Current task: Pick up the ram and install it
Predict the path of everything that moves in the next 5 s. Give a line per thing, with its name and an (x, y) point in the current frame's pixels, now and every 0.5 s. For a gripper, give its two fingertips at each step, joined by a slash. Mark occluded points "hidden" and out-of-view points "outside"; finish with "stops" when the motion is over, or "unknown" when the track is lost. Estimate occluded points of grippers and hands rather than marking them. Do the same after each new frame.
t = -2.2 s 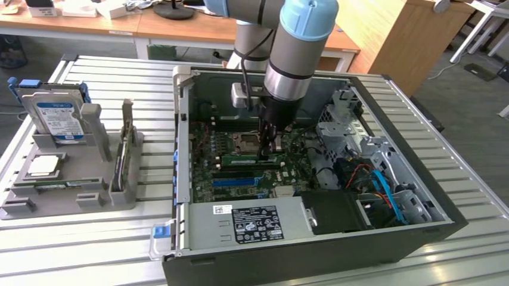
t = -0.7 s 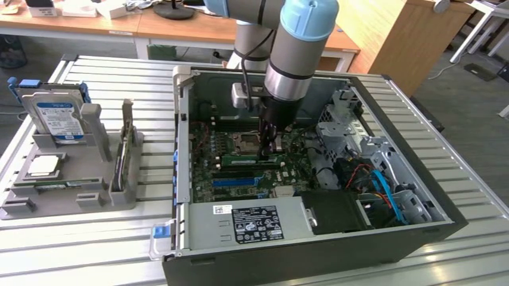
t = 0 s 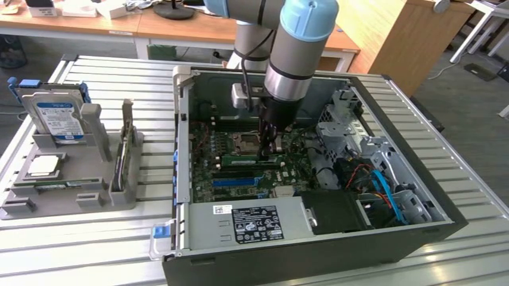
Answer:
black robot gripper: (263, 160)/(262, 157) (263, 160)/(262, 157) (263, 161)/(262, 158) (263, 161)/(262, 158) (263, 162)/(262, 159) (263, 162)/(262, 158) (264, 162)/(262, 158) (264, 163)/(262, 157) (265, 161)/(263, 155) (267, 154)/(265, 146) (269, 147)/(268, 139)

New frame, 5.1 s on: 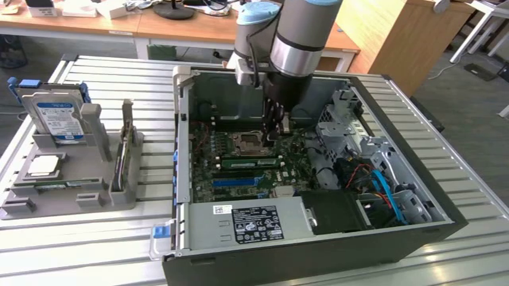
black robot gripper: (270, 146)/(268, 138) (271, 142)/(269, 134) (271, 141)/(270, 133) (271, 141)/(270, 133) (272, 141)/(271, 133) (275, 140)/(273, 132) (277, 140)/(275, 132) (279, 140)/(277, 132) (281, 140)/(280, 132) (285, 140)/(283, 132) (288, 140)/(286, 132)

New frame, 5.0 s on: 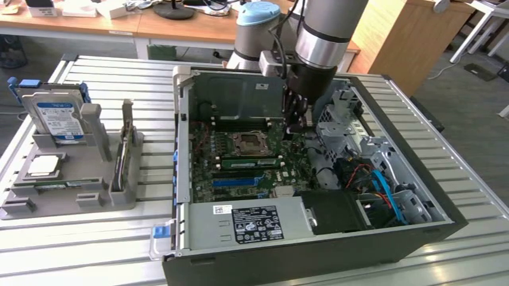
black robot gripper: (288, 140)/(286, 132) (287, 142)/(285, 134) (286, 145)/(285, 137) (286, 147)/(284, 139) (285, 150)/(284, 142) (285, 151)/(283, 143) (285, 152)/(283, 144) stops

